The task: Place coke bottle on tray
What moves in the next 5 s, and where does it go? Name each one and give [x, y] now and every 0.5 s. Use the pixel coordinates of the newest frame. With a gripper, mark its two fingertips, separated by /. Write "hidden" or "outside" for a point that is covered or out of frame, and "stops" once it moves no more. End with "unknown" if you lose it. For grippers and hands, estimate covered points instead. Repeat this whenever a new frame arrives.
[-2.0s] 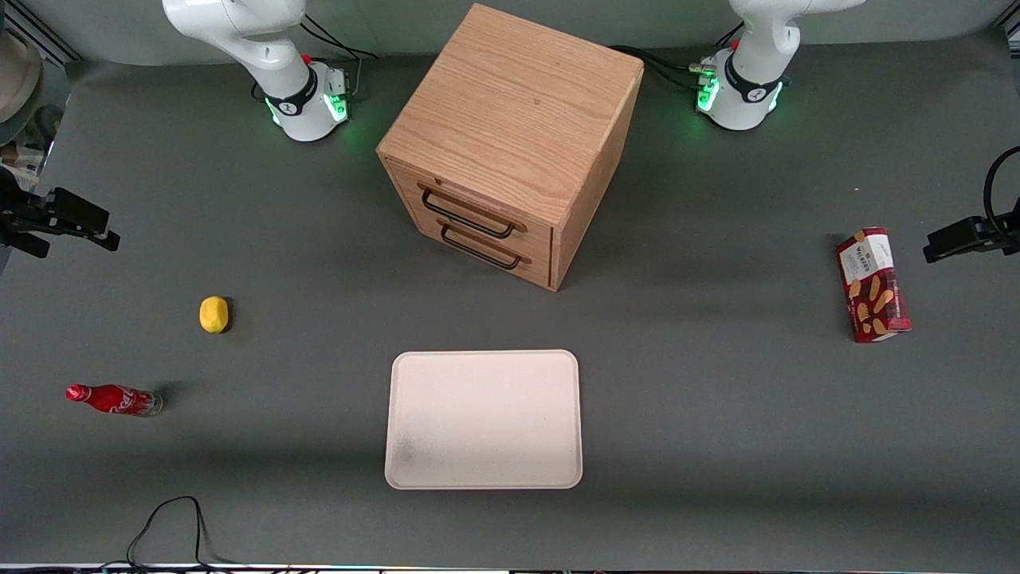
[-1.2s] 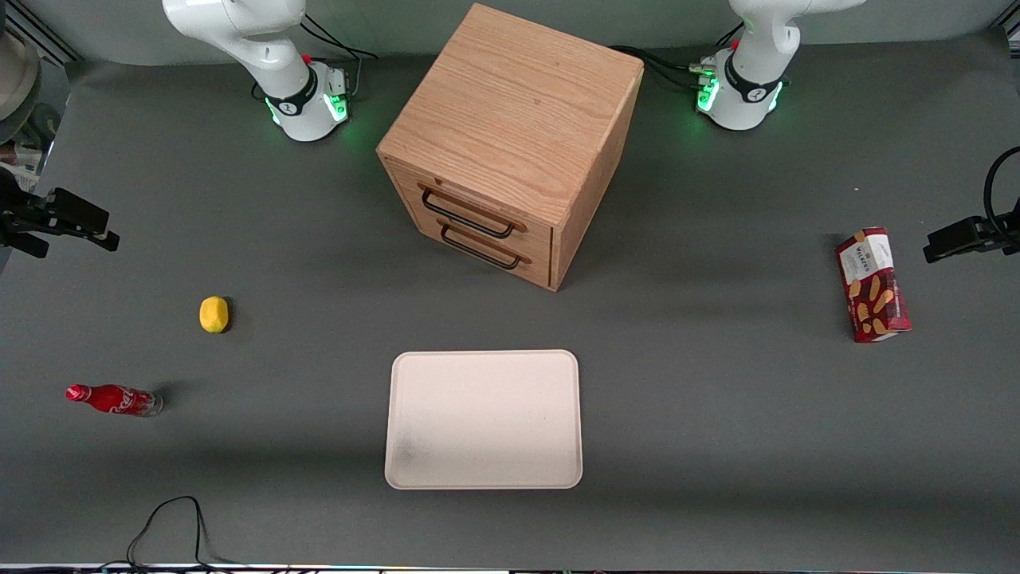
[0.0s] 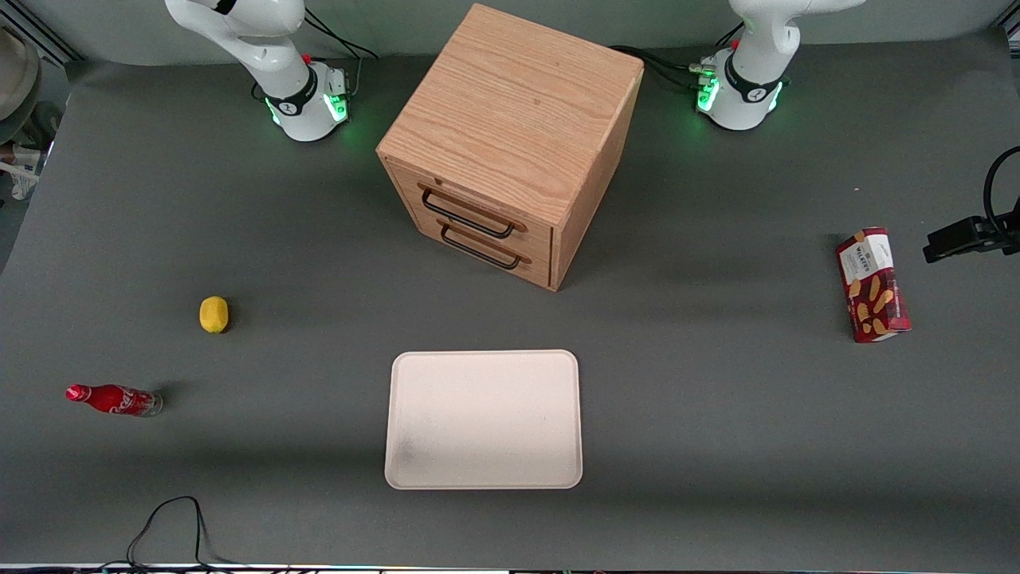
red coke bottle: [115, 400] [115, 400] [115, 400] [115, 400] [115, 400] [115, 400] [115, 400] [108, 398] [81, 384] [22, 331] [24, 329]
gripper: outside outside outside outside/[47, 382] [27, 402]/[77, 389] [55, 406]/[103, 393] [65, 407]/[107, 395] [81, 404]/[97, 399] [44, 389]/[62, 383] outside outside

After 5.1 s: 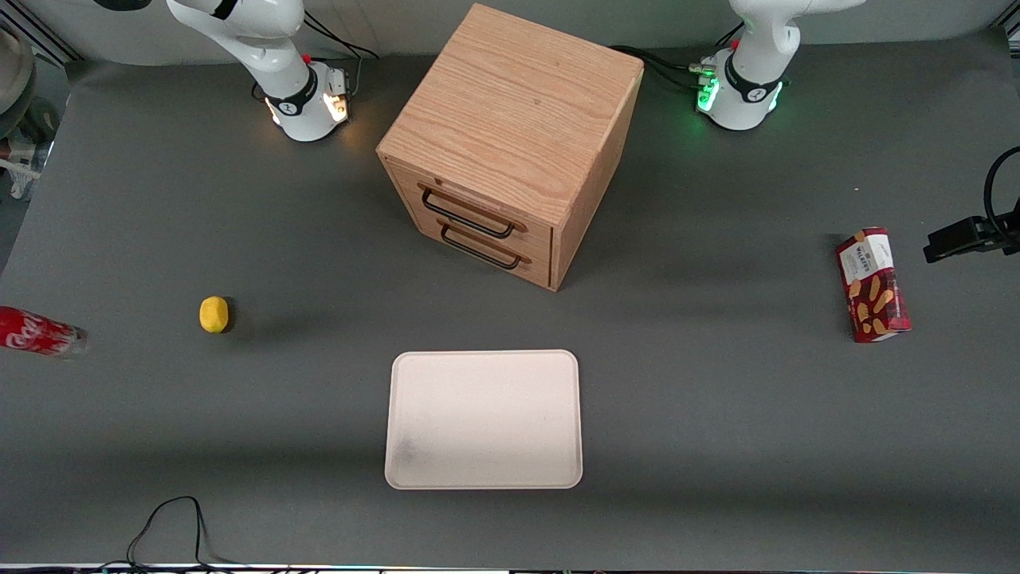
red coke bottle: [25, 330] [165, 350] [326, 341] [362, 375] [398, 410] [412, 427] [414, 434] stops
gripper: outside [130, 349]/[153, 339] [298, 331]/[319, 322] [354, 355]/[374, 347] [386, 407]/[404, 400] [396, 427]/[412, 420] [393, 432]/[419, 422] [357, 418]/[410, 400] [287, 323]/[351, 315] [159, 235]/[224, 235] [73, 231]/[137, 233]

